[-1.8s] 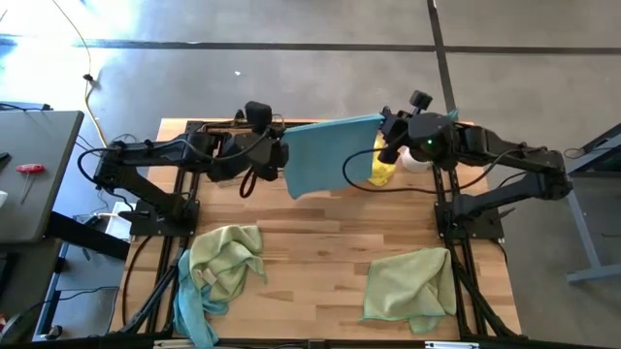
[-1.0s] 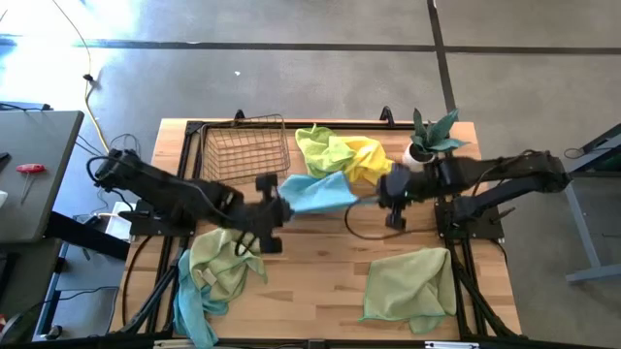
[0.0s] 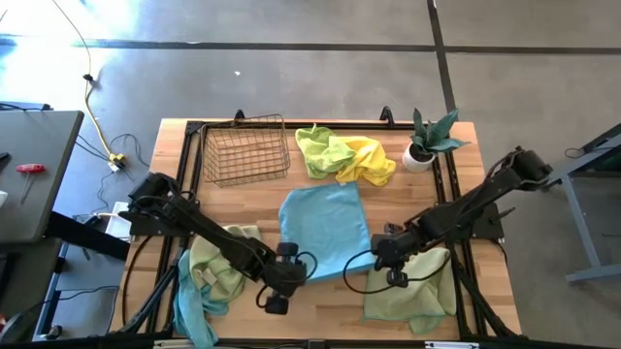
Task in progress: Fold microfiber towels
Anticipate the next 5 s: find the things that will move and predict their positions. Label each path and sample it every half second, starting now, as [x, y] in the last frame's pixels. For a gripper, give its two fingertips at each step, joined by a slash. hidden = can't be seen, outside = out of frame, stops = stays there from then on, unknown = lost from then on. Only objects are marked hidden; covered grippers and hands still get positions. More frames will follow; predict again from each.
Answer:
robot's left gripper: [295, 287]/[295, 287] [291, 302]/[291, 302] [288, 258]/[288, 258] [291, 224]/[291, 224] [288, 221]/[288, 221] [288, 219]/[288, 219] [287, 207]/[288, 212] [289, 227]/[290, 232] [288, 237]/[289, 242] [298, 260]/[299, 264] [301, 252]/[302, 256]
robot's right gripper: [383, 267]/[383, 267] [384, 279]/[384, 279] [375, 245]/[375, 245] [369, 206]/[369, 206] [363, 200]/[363, 200] [361, 199]/[362, 196] [364, 202]/[366, 192] [360, 224]/[361, 215] [352, 232]/[355, 222] [359, 230]/[362, 220] [368, 214]/[372, 204]

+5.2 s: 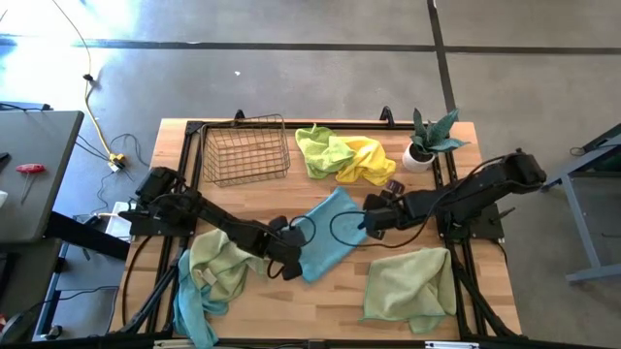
robot's left gripper: [299, 247]/[300, 251] [295, 247]/[296, 250] [295, 248]/[296, 252] [295, 248]/[296, 252] [295, 249]/[296, 252] [295, 249]/[296, 252] [295, 249]/[296, 252] [296, 249]/[297, 253] [303, 256]/[304, 260] [300, 263]/[301, 267] [296, 274]/[296, 278]
robot's right gripper: [372, 211]/[376, 202] [362, 217]/[366, 210] [359, 209]/[364, 204] [356, 211]/[360, 206] [355, 213]/[363, 207] [350, 218]/[358, 211] [351, 220]/[354, 217] [354, 217]/[354, 217] [363, 211]/[363, 211] [361, 209]/[361, 209] [339, 230]/[339, 230]

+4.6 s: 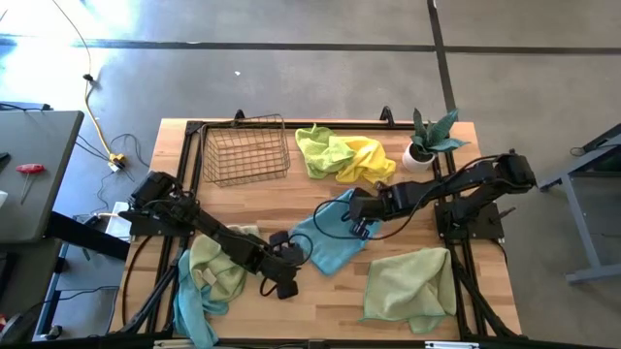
blue microfiber towel: [336, 232] [333, 236] [331, 239] [331, 239] [331, 237] [329, 241] [323, 246] [317, 252] [313, 258] stops
robot's left gripper: [299, 265]/[300, 269] [295, 276]/[295, 280] [306, 253]/[307, 257] [331, 225]/[333, 228] [329, 211]/[331, 214] [333, 228]/[334, 232] [300, 258]/[301, 262] [294, 260]/[296, 264] [293, 261]/[295, 265] [299, 255]/[301, 259] [303, 249]/[304, 253]
robot's right gripper: [357, 213]/[357, 213] [337, 234]/[337, 234] [355, 220]/[355, 220] [358, 219]/[358, 219] [358, 221]/[358, 221] [350, 223]/[350, 223] [330, 232]/[330, 232] [318, 251]/[318, 251] [313, 257]/[313, 257] [314, 261]/[314, 261] [313, 263]/[313, 263]

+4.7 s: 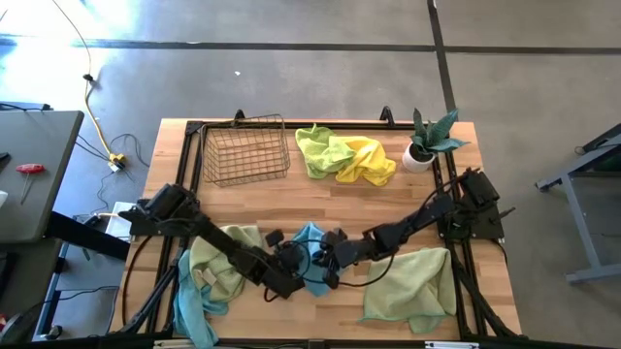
robot's left gripper: [301, 251]/[302, 255] [303, 249]/[304, 253] [304, 246]/[305, 250] [302, 246]/[303, 250] [301, 261]/[302, 266] [304, 266]/[304, 271] [300, 276]/[300, 280] stops
robot's right gripper: [313, 263]/[313, 263] [313, 264]/[313, 263] [313, 280]/[314, 269] [314, 268]/[316, 259] [326, 268]/[324, 257] [336, 277]/[332, 265] [328, 277]/[325, 269] [324, 279]/[323, 276] [326, 286]/[323, 280] [325, 287]/[319, 278] [323, 278]/[318, 271]

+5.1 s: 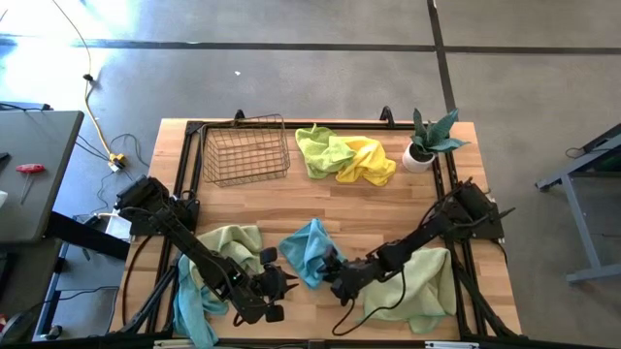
blue microfiber towel: [311, 254] [311, 254] [311, 254] [311, 259] [308, 266] [308, 275] [308, 276] [308, 276] [309, 274] [310, 264] [319, 238]
robot's left gripper: [297, 280]/[298, 284] [297, 279]/[298, 284] [298, 279]/[298, 283] [297, 279]/[298, 283] [297, 279]/[298, 283] [297, 279]/[298, 283] [297, 281]/[298, 285] [298, 281]/[298, 285] [299, 278]/[300, 283] [303, 269]/[304, 274] [315, 244]/[316, 248]
robot's right gripper: [323, 278]/[317, 271] [323, 286]/[318, 277] [320, 276]/[316, 268] [319, 283]/[319, 283] [311, 290]/[311, 290] [311, 305]/[310, 301] [320, 307]/[317, 297] [328, 292]/[329, 284] [335, 290]/[336, 284] [337, 261]/[336, 256] [351, 243]/[350, 237]

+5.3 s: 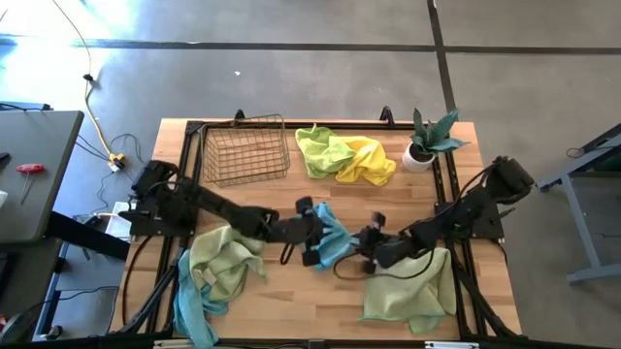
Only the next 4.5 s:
robot's left gripper: [332, 229]/[332, 233] [343, 222]/[343, 226] [338, 228]/[339, 232] [317, 234]/[317, 238] [299, 237]/[300, 241] [333, 231]/[333, 235] [329, 228]/[329, 232] [309, 233]/[309, 237] [285, 231]/[285, 235] [311, 230]/[311, 234]

